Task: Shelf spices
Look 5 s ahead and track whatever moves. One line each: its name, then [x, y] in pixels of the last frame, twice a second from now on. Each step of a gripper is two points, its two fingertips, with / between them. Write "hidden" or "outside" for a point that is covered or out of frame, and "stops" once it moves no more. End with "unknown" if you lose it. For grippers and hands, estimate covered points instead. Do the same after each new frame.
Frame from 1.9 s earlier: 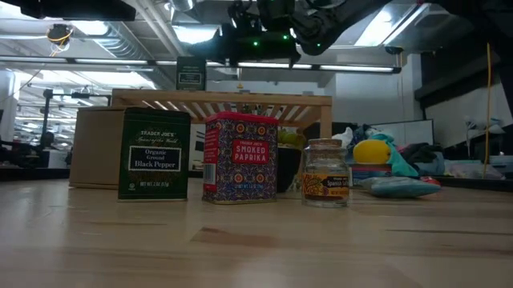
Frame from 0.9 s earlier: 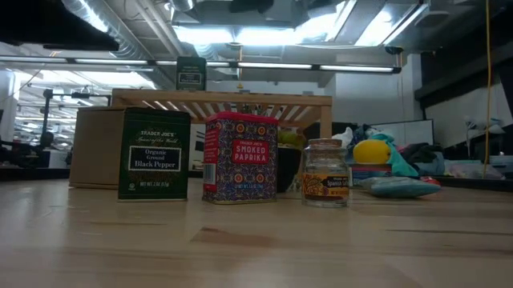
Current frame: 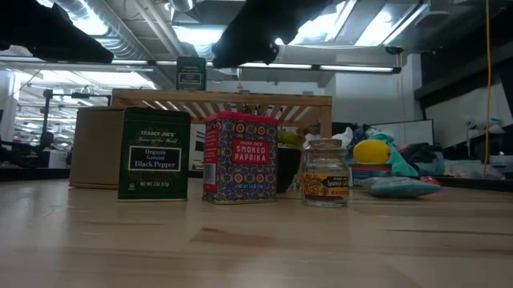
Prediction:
green black pepper tin: [155, 154] [155, 154] [155, 154] [155, 154] [154, 154] [152, 154] [149, 154] [145, 154] [131, 107] [175, 52] [204, 34]
robot's right gripper: [213, 53]/[214, 65] [199, 58]/[201, 70] [191, 82]/[194, 92] [182, 103]/[185, 112] [181, 113]/[185, 121] [166, 109]/[173, 117] [151, 125]/[159, 132] [146, 119]/[153, 125] [132, 75]/[138, 82] [170, 26]/[174, 28] [199, 17]/[203, 16]

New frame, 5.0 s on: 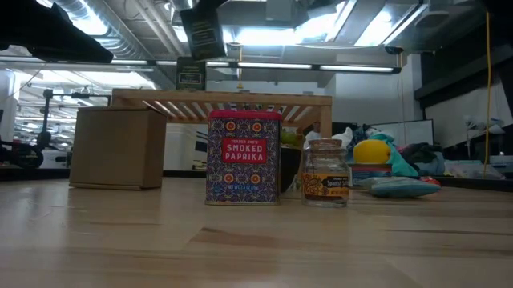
green black pepper tin: [204, 34] [198, 45] [192, 57] [187, 69] [189, 70] [191, 72] [193, 73] [197, 72] [212, 70] stops
slatted wooden shelf: [222, 138] [222, 138] [222, 138] [222, 138] [222, 138] [222, 138] [222, 138] [226, 137] [243, 136] stops
yellow lemon: [372, 153] [372, 153] [372, 153] [372, 153] [372, 153] [372, 153] [372, 153] [374, 153] [384, 153] stops
short food can: [369, 175] [369, 175] [369, 175] [369, 175] [369, 175] [369, 175] [369, 175] [371, 175] [379, 175] stops
robot's right gripper: [199, 17]/[203, 16] [191, 24]/[194, 28] [184, 48]/[188, 51] [186, 53]/[190, 55] [188, 55]/[193, 58] [191, 60]/[198, 62] [198, 67]/[205, 67] [216, 85]/[222, 82] [254, 98]/[257, 96] [233, 64]/[238, 68] [245, 25]/[245, 42]

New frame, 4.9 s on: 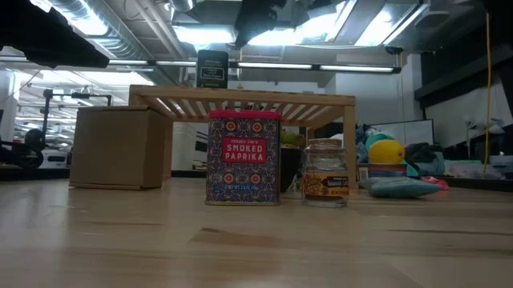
patterned smoked paprika tin: [244, 158] [244, 158] [234, 158] [232, 158] [232, 158] [232, 158] [232, 158] [236, 136] [243, 101] [250, 66] [251, 50]
robot's right gripper: [237, 30]/[238, 45] [269, 36]/[266, 55] [276, 117]/[270, 123] [258, 106]/[256, 119] [234, 94]/[238, 110] [226, 110]/[239, 123] [225, 128]/[238, 139] [231, 162]/[239, 160] [233, 105]/[237, 102] [247, 54]/[251, 48] [257, 56]/[259, 56]

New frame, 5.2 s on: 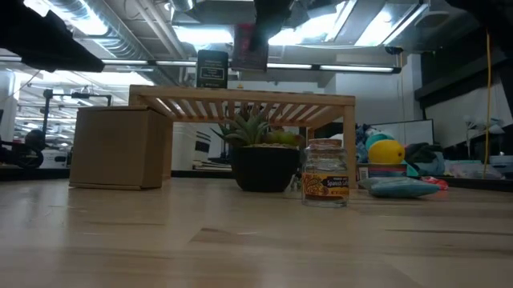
patterned smoked paprika tin: [250, 48] [255, 57] [256, 77] [251, 77] stops
robot's left gripper: [104, 66]/[88, 57] [102, 85]/[87, 79] [102, 89]/[86, 84] [102, 89]/[86, 84] [102, 88]/[87, 84] [102, 89]/[87, 84] [102, 88]/[86, 83] [113, 78]/[105, 73] [139, 81]/[141, 80] [155, 85]/[164, 87] [161, 97]/[165, 99]
robot's right gripper: [252, 50]/[253, 54] [255, 55]/[255, 62] [255, 75]/[255, 80] [248, 80]/[248, 84] [253, 85]/[255, 90] [259, 61]/[260, 71] outside/[293, 25] [334, 46]/[326, 63] [343, 92]/[343, 100] [345, 102]/[345, 109] [350, 115]/[350, 121]

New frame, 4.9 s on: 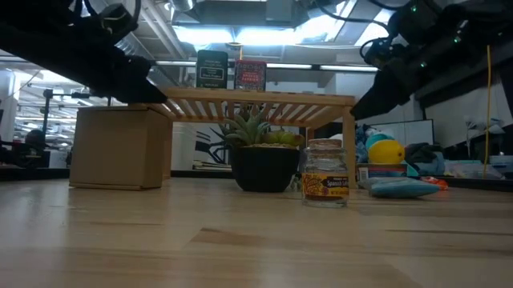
brown cardboard box: [118, 148] [121, 148] [125, 148] [129, 149] [132, 150] [129, 149] stops
robot's left gripper: [160, 96]/[166, 98] [163, 102]/[163, 102] [161, 106]/[161, 106] [159, 109]/[159, 109] [158, 111]/[158, 112] [159, 102]/[159, 102] [151, 63]/[151, 64] [145, 52]/[145, 52] [131, 38]/[131, 38] [121, 46]/[121, 46] [122, 50]/[122, 50]
robot's right gripper: [349, 113]/[349, 120] [350, 113]/[349, 121] [337, 130]/[337, 137] [325, 142]/[323, 149] [321, 139]/[320, 146] [317, 131]/[317, 138] [326, 116]/[324, 124] [341, 100]/[344, 104] [364, 58]/[355, 79] [365, 44]/[356, 78] [366, 31]/[354, 71]

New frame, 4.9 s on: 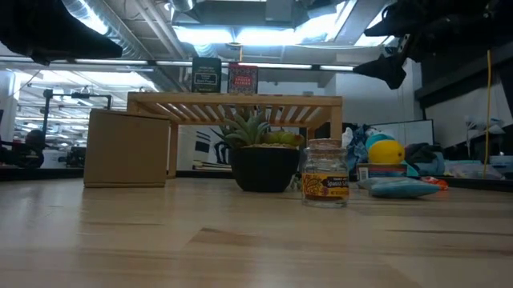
glass saffron jar: [325, 174] [325, 174] [325, 174] [325, 174] [323, 172] [305, 127] [293, 36] [280, 50] [276, 70] [274, 78] [273, 82]
robot's right gripper: [364, 33]/[353, 70] [375, 54]/[355, 93] [359, 118]/[342, 148] [332, 177]/[321, 191] [315, 188]/[312, 193] [294, 140]/[292, 151] [281, 45]/[287, 52] [267, 55]/[275, 61] [267, 75]/[273, 77] [268, 80]/[274, 82] [266, 91]/[272, 92]

